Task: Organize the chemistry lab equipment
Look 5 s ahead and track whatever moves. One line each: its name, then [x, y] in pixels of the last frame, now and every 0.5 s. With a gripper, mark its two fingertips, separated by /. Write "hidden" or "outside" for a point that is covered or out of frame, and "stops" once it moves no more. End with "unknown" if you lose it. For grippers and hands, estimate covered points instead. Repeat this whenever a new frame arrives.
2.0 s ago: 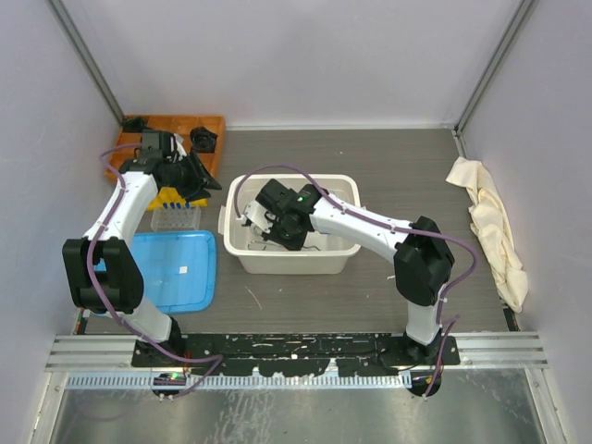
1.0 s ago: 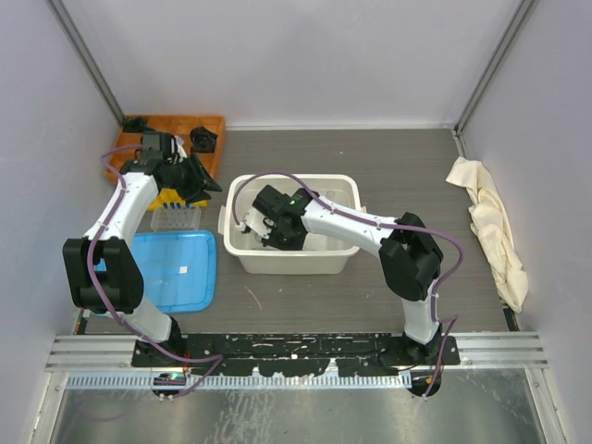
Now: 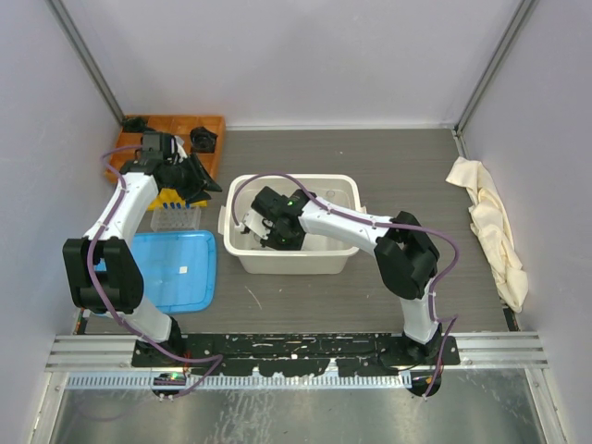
robot's left gripper: [210, 197]/[220, 189] [210, 198]/[220, 190] [209, 196]/[219, 189] [204, 194]/[214, 185] [157, 196]/[169, 183] [130, 237]/[140, 222] [145, 249]/[151, 236] [133, 263]/[140, 250] [127, 280]/[134, 265] [111, 290]/[116, 274] [101, 264]/[110, 255]
robot's right gripper: [292, 255]/[293, 252] [292, 257]/[294, 250] [293, 256]/[296, 248] [278, 220]/[283, 210] [265, 161]/[275, 150] [249, 158]/[259, 148] [252, 159]/[263, 150] [243, 166]/[253, 157] [244, 169]/[253, 161] [251, 175]/[260, 168] [260, 161]/[268, 156]

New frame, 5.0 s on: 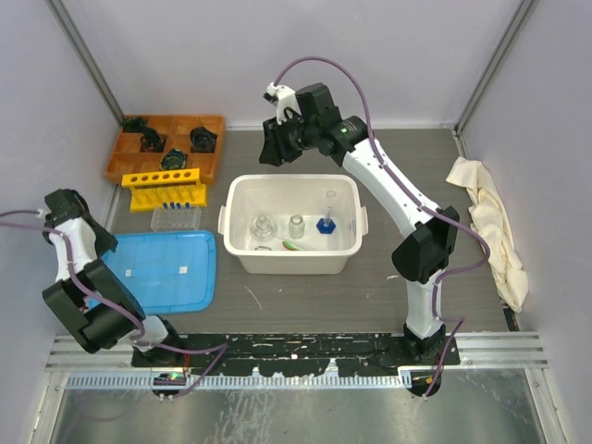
blue plastic lid: [155, 272] [155, 272] [155, 272] [155, 272] [155, 272] [155, 272] [151, 263] [145, 253] [141, 224] [133, 204] [170, 167]
robot's left gripper: [102, 260]/[111, 251] [118, 233]/[128, 229] [177, 230]/[186, 229] [203, 247]/[213, 246] [209, 249]/[218, 248] [215, 252]/[217, 251] [209, 247]/[210, 246] [202, 226]/[203, 226] [194, 191]/[195, 190] [182, 158]/[183, 158] [203, 130]/[203, 130]
robot's right gripper: [260, 161]/[268, 156] [261, 161]/[269, 156] [263, 164]/[271, 159] [269, 168]/[277, 163] [273, 167]/[281, 161] [274, 166]/[282, 159] [274, 166]/[283, 159] [274, 166]/[283, 159] [274, 166]/[283, 160] [275, 165]/[284, 159] [298, 153]/[305, 149]

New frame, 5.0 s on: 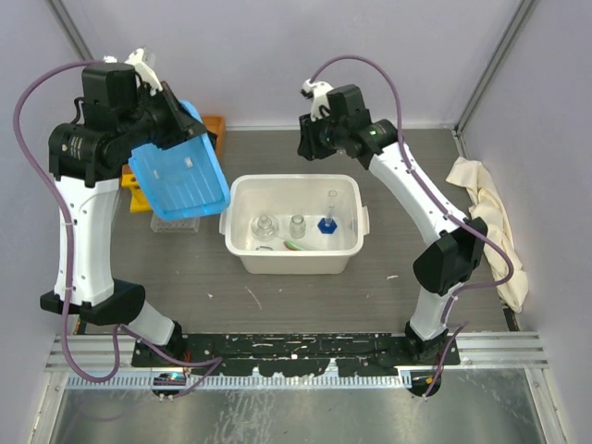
blue plastic lid: [173, 164] [205, 116] [240, 86] [256, 75] [269, 67] [271, 64] [271, 61] [273, 58] [270, 57] [265, 57] [259, 57]
robot's left gripper: [204, 128]/[204, 127] [226, 76]/[227, 76] [247, 41]/[247, 41] [258, 26]/[258, 25] [259, 14]/[258, 14] [241, 0]/[241, 0] outside outside outside outside/[216, 0] outside
robot's right gripper: [300, 152]/[308, 149] [310, 136]/[318, 136] [335, 125]/[339, 131] [335, 111]/[328, 120] [317, 116]/[310, 126] [313, 106]/[304, 116] [304, 89]/[291, 94] [303, 89]/[290, 95] [309, 78]/[293, 82] [304, 80]/[288, 84] [294, 88]/[279, 93]

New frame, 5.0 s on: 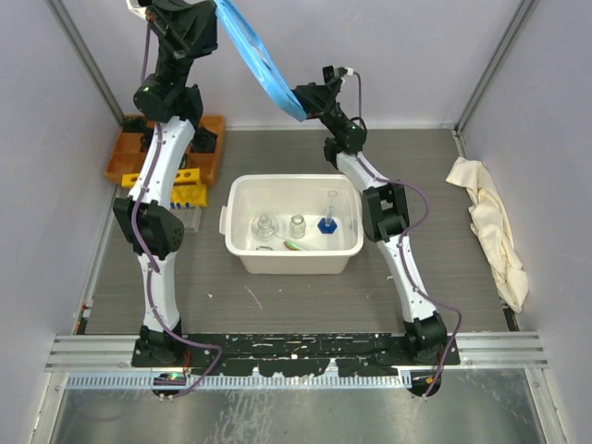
blue plastic lid: [258, 57] [256, 56] [253, 55] [259, 61] [268, 69] [273, 74] [283, 78] [296, 79] [296, 80] [296, 82] [307, 89]
robot's left gripper: outside [207, 1]/[206, 1] outside outside [244, 6]/[243, 6] [256, 10]/[255, 10] [268, 15]/[268, 14] [277, 20]/[277, 20] [277, 23]/[276, 23] [277, 26]/[276, 26] [281, 37]/[261, 18]
robot's right gripper: [295, 88]/[279, 92] [297, 86]/[281, 88] [301, 93]/[290, 98] [337, 80]/[331, 87] [342, 82]/[350, 88] [328, 163]/[347, 156] [311, 177]/[332, 164] [305, 156]/[325, 144] [306, 139]/[328, 128] [309, 131]/[317, 127] [324, 134]/[332, 130]

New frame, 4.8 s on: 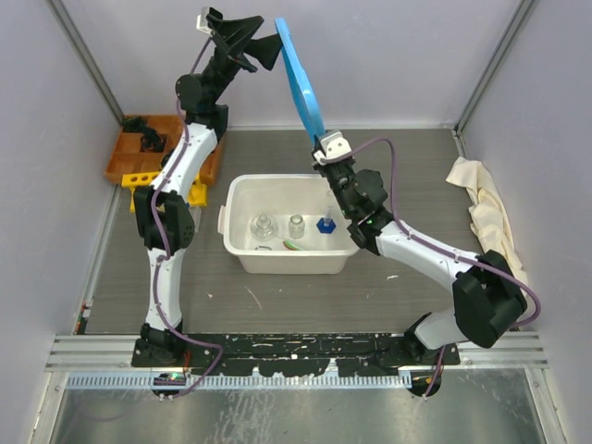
blue plastic lid: [301, 84] [321, 100] [334, 108] [328, 110] [327, 115] [324, 119] [316, 123] [314, 124] [312, 121] [303, 127] [291, 145]
robot's left gripper: [285, 33]/[261, 16] [270, 51]/[264, 34] [256, 96]/[263, 80] [261, 132]/[266, 115] [244, 115]/[246, 98] [250, 117]/[252, 100] [258, 123]/[260, 109] [260, 123]/[261, 118] [259, 124]/[259, 119] [246, 116]/[245, 112] [240, 146]/[239, 142]
robot's right gripper: [316, 135]/[323, 131] [338, 127]/[345, 123] [345, 126]/[349, 122] [335, 128]/[338, 124] [337, 133]/[340, 128] [330, 137]/[333, 133] [320, 142]/[323, 138] [318, 147]/[321, 143] [323, 153]/[330, 142] [361, 145]/[386, 134] [394, 144]/[420, 138]

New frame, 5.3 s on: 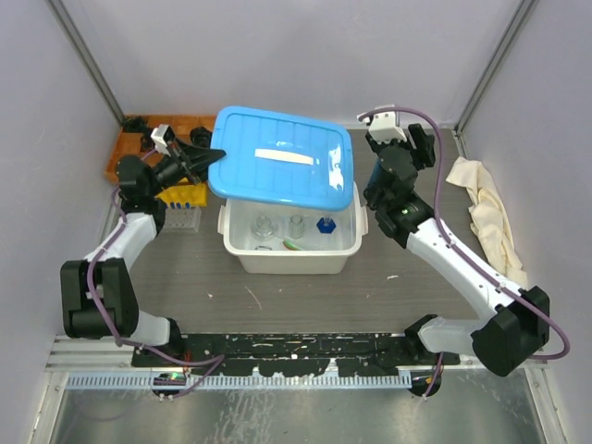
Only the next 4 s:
blue plastic lid: [282, 157] [285, 183] [288, 205] [293, 209] stops
robot's left gripper: [227, 156]/[225, 152] [230, 191]/[228, 187] [231, 205]/[230, 201] [237, 212]/[237, 208] [238, 219]/[237, 212] [228, 213]/[233, 202] [202, 223]/[214, 214] [223, 172]/[223, 172] [256, 173]/[257, 173]
robot's right gripper: [404, 138]/[431, 135] [391, 144]/[415, 140] [387, 146]/[411, 142] [384, 147]/[409, 143] [382, 147]/[407, 143] [378, 150]/[403, 145] [375, 150]/[401, 144] [366, 133]/[366, 133] [342, 158]/[342, 158]

